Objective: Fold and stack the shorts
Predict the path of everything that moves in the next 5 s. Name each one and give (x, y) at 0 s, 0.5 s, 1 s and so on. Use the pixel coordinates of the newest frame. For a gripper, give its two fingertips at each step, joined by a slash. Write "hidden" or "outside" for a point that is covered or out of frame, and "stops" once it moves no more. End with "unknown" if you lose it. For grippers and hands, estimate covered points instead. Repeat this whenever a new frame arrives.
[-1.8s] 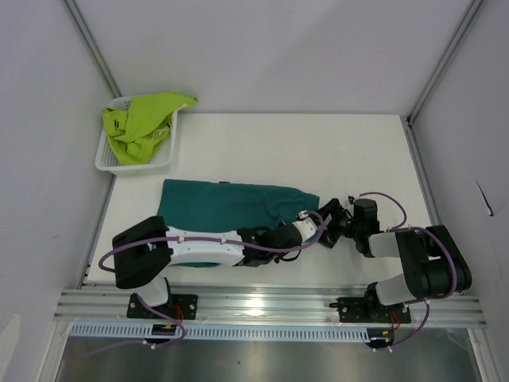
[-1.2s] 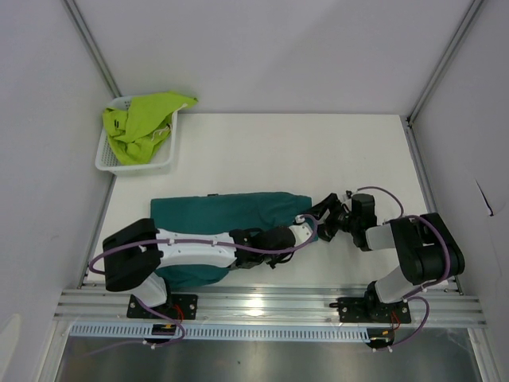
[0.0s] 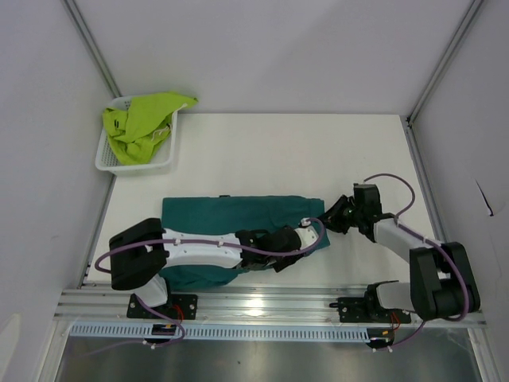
teal shorts: (235, 237) (244, 236) (246, 235) (250, 226) (254, 220) (255, 219) (255, 218) (265, 213) (273, 211) stops
robot's left gripper: (279, 245)/(287, 258) (276, 219)/(291, 232) (283, 220)/(292, 226) (289, 205)/(289, 205) (294, 204)/(294, 204) (279, 190)/(279, 190) (275, 190)/(275, 190) (286, 187)/(286, 187) (262, 179)/(263, 179) (209, 202)/(219, 197) (212, 211)/(216, 209)
robot's right gripper: (317, 220)/(318, 221) (328, 225)/(329, 226) (324, 214)/(326, 214) (323, 214)/(326, 215) (329, 213)/(331, 214) (331, 209)/(333, 210) (329, 200)/(330, 201) (329, 182)/(331, 183) (340, 175)/(342, 175) (337, 174)/(339, 174) (329, 175)/(331, 176)

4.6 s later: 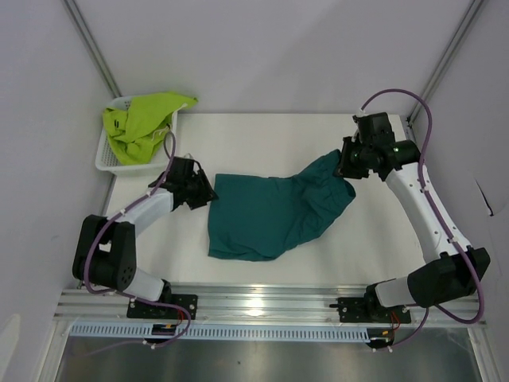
teal shorts: (274, 210) (269, 210) (261, 214) (255, 221) stops
robot's left gripper: (207, 203)/(217, 198) (213, 211)/(216, 209) (216, 210)/(216, 210) (215, 213)/(215, 213) (214, 215)/(214, 215) (213, 218)/(213, 218) (213, 218)/(213, 218) (210, 218)/(210, 218) (206, 216)/(209, 215) (212, 214)/(213, 213) (215, 210)/(216, 209)
robot's right gripper: (336, 173)/(338, 174) (322, 175)/(325, 176) (289, 179)/(291, 179) (255, 189)/(257, 189) (242, 204)/(244, 204) (236, 208)/(239, 207) (226, 206)/(240, 205) (228, 195)/(246, 196) (221, 199)/(242, 197) (222, 202)/(240, 199) (224, 207)/(235, 205)

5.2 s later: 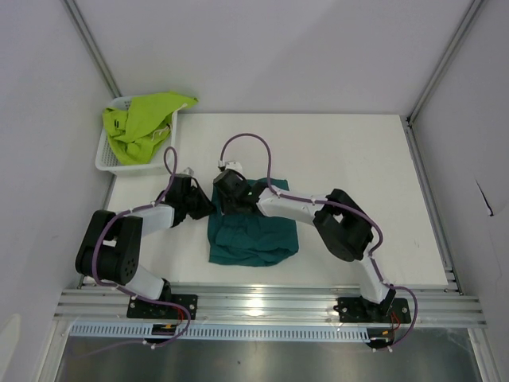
robot's left gripper: (216, 209)/(216, 209) (216, 209)/(217, 209) (215, 209)/(216, 208) (216, 209)/(216, 209) (216, 209)/(216, 209) (216, 207)/(217, 207) (213, 209)/(223, 203) (209, 201)/(220, 195) (223, 196)/(231, 192) (240, 199)/(242, 198) (239, 199)/(240, 199)
robot's right gripper: (223, 209)/(233, 207) (219, 210)/(231, 208) (216, 214)/(236, 210) (217, 205)/(230, 203) (227, 205)/(227, 205) (223, 211)/(224, 211) (236, 183)/(252, 182) (282, 181)/(302, 184) (280, 193)/(296, 195) (282, 188)/(292, 191) (285, 188)/(286, 189)

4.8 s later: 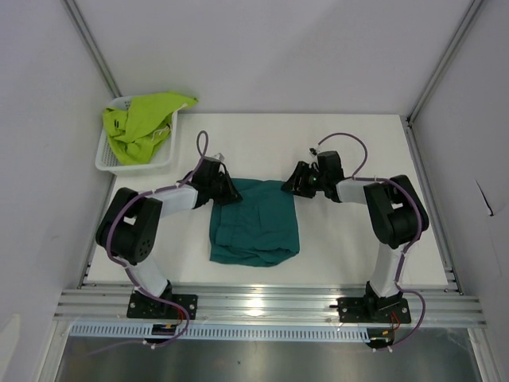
teal shorts: (255, 222) (255, 219) (233, 246) (227, 255) (227, 255) (230, 253) (247, 242) (270, 228) (271, 228) (274, 228) (290, 228)
robot's left gripper: (240, 199)/(241, 199) (240, 197)/(241, 196) (255, 175)/(257, 174) (251, 171)/(255, 170) (208, 193)/(230, 186) (194, 205)/(215, 197) (191, 213)/(213, 205) (205, 222)/(226, 216) (216, 230)/(238, 224) (232, 234)/(244, 231) (246, 233)/(253, 232)
robot's right gripper: (282, 188)/(290, 191) (290, 191)/(290, 191) (284, 236)/(288, 237) (280, 246)/(304, 242) (256, 235)/(276, 223) (248, 238)/(262, 227) (276, 219)/(277, 219) (288, 213)/(307, 207) (292, 214)/(309, 210) (298, 213)/(303, 212) (310, 213)/(311, 213)

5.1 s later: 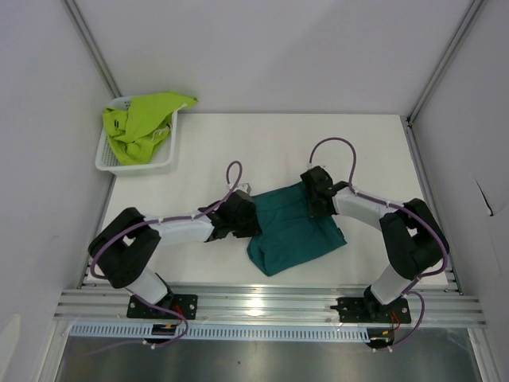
teal shorts: (293, 228) (360, 232) (365, 235) (360, 236) (365, 240) (374, 247) (381, 251) stops
robot's left gripper: (255, 232)/(261, 231) (318, 237)/(326, 238) (294, 239)/(316, 240) (263, 229)/(287, 232) (243, 227)/(268, 230) (230, 227)/(255, 229) (213, 222)/(239, 222) (192, 204)/(218, 197) (163, 174)/(181, 154) (144, 161)/(145, 135) (144, 123)/(145, 97)
robot's right gripper: (318, 213)/(318, 213) (368, 208)/(393, 219) (354, 199)/(379, 210) (321, 187)/(346, 192) (337, 188)/(358, 202) (362, 190)/(378, 211) (376, 185)/(390, 207) (329, 166)/(352, 175) (291, 194)/(315, 194) (288, 190)/(312, 189) (288, 189)/(312, 188)

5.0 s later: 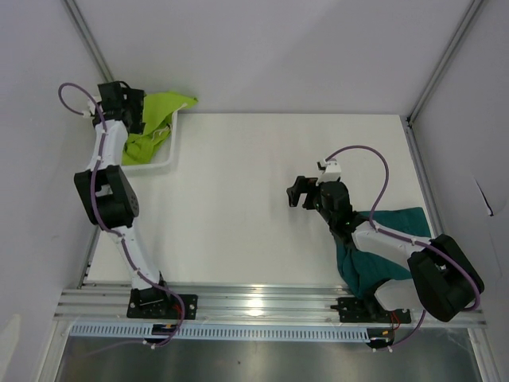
lime green shorts: (142, 126) (142, 126) (143, 123) (144, 121) (155, 114) (180, 107) (138, 185) (177, 210) (209, 217) (235, 224) (260, 231)
robot's left gripper: (144, 123)/(145, 97) (158, 140)/(159, 118) (160, 119)/(160, 119) (160, 115)/(160, 115) (158, 72)/(158, 72) (172, 39)/(172, 39) (45, 69)/(45, 69) (165, 109)/(165, 109) (233, 114)/(258, 105) (214, 143)/(241, 136) (217, 198)/(240, 191)
robot's right gripper: (288, 189)/(312, 188) (291, 187)/(315, 187) (293, 186)/(316, 186) (291, 187)/(315, 187) (290, 188)/(314, 187) (290, 189)/(313, 187) (290, 188)/(314, 187) (290, 187)/(314, 186) (294, 184)/(318, 183) (297, 184)/(321, 184) (287, 185)/(310, 186)

